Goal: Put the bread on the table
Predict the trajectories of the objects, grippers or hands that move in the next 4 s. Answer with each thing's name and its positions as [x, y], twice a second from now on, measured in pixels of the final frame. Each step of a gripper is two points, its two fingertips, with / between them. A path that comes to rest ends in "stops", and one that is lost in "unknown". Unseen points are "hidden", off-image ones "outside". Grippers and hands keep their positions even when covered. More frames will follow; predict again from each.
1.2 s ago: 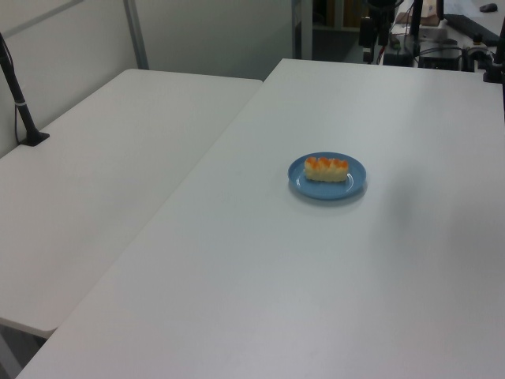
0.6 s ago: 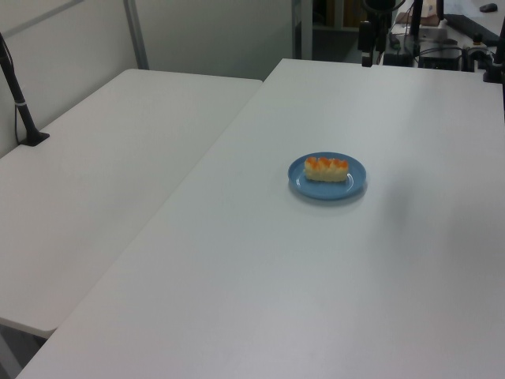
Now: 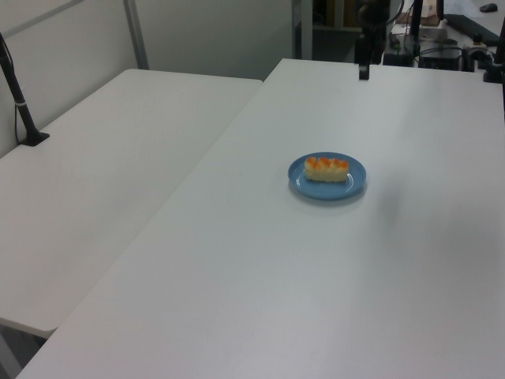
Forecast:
bread with orange-brown top: [327, 170] [327, 170] [327, 170] [324, 167] [323, 159] [339, 127] [339, 133] stops
gripper: [375, 66]/[364, 81] [353, 110]/[343, 128] [338, 148]/[329, 167] [329, 164]/[322, 180] [323, 158]/[320, 164] [340, 125]/[338, 131] [341, 129]/[336, 140] [331, 107]/[321, 125] [349, 82]/[337, 99]

